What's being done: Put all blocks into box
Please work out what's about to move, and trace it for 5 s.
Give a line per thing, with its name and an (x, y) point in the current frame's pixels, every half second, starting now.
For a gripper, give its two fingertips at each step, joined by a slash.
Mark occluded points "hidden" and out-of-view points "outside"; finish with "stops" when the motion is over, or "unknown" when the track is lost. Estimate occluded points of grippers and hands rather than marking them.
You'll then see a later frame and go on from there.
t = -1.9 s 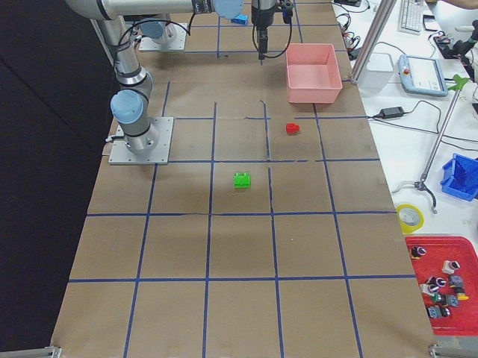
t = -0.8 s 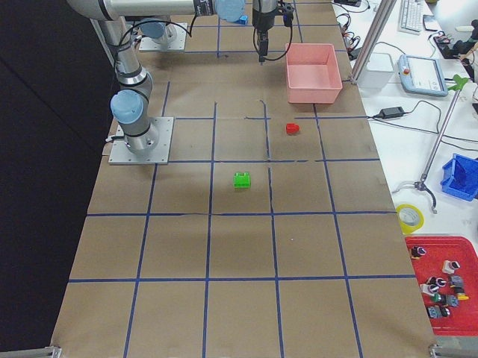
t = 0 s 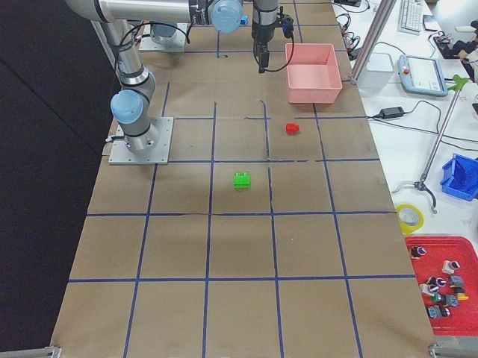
green block: (242, 181) (242, 181) (242, 181) (242, 181) (242, 181) (242, 181) (247, 163) (256, 132) (265, 100) (276, 93) (287, 89)
blue block: (239, 19) hidden hidden (239, 19) (239, 19) (239, 19) (240, 17) (241, 13) (243, 9) hidden hidden
robot's left gripper: outside outside outside (245, 1)/(241, 7) (248, 12)/(243, 18) (247, 19)/(241, 25) (244, 21)/(239, 27) (243, 22)/(239, 26) (247, 13)/(243, 18) outside outside
robot's right gripper: (258, 57)/(261, 73) (256, 94)/(259, 113) (249, 139)/(253, 158) (246, 156)/(250, 174) (242, 168)/(245, 186) (241, 172)/(244, 189) (241, 175)/(243, 187) (246, 155)/(247, 168) (264, 98)/(265, 110) (285, 56)/(287, 67) (298, 50)/(300, 60)

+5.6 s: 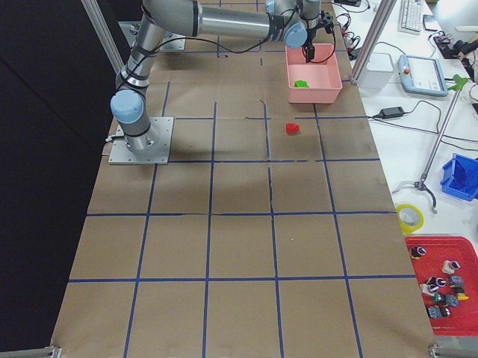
red block: (292, 128) (292, 128) (292, 128) (292, 128) (293, 125) (295, 115) (296, 104) (298, 94) (296, 89) (294, 84) (294, 81)
blue block: hidden hidden (312, 31) (310, 48) (309, 63) (309, 66) (308, 69) stops
robot's left gripper: outside (308, 0)/(311, 5) (313, 29)/(316, 35) (314, 48)/(317, 55) (312, 50)/(315, 60) (311, 28)/(315, 37) outside/(302, 8) outside outside outside outside
robot's right gripper: (302, 48)/(307, 63) (299, 76)/(303, 89) (291, 107)/(294, 121) (287, 123)/(289, 136) (289, 124)/(292, 137) (291, 124)/(293, 133) (294, 122)/(295, 128) (298, 83)/(298, 89) (299, 55)/(298, 61) (300, 53)/(297, 64) (299, 56)/(299, 70)

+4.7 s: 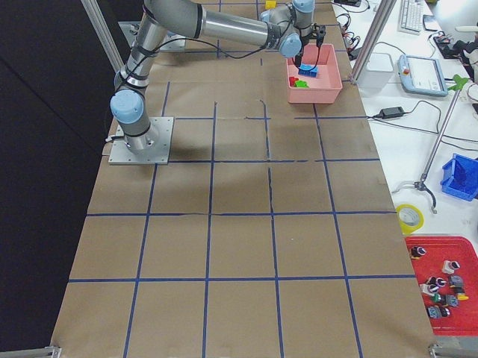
yellow block: (270, 5) (270, 5) (270, 5) (270, 5) hidden hidden hidden hidden (314, 49) (312, 58) (310, 63)
robot's left gripper: outside outside/(272, 5) (272, 5)/(269, 12) (271, 7)/(269, 12) (272, 1)/(271, 5) outside outside (304, 11)/(308, 17) (313, 45)/(317, 50) (311, 54)/(316, 60) (310, 31)/(316, 39)
robot's right gripper: (300, 52)/(298, 67) (294, 57)/(296, 70) (265, 50)/(268, 63) (249, 52)/(251, 64) stops

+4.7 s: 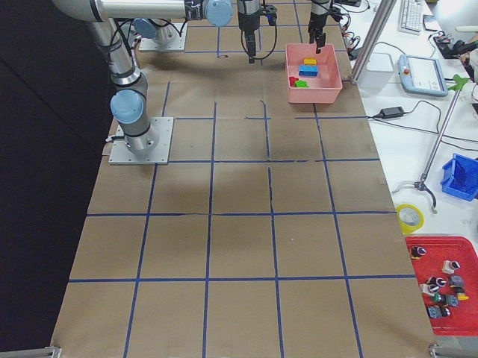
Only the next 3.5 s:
robot's left gripper: (312, 45)/(318, 54) (302, 13)/(306, 22) outside outside stops
robot's right gripper: (250, 51)/(252, 63) (250, 51)/(252, 63) (249, 51)/(251, 64) (249, 51)/(251, 64) (249, 52)/(250, 65) (247, 54)/(249, 66) (245, 59)/(246, 71) (246, 59)/(248, 71)

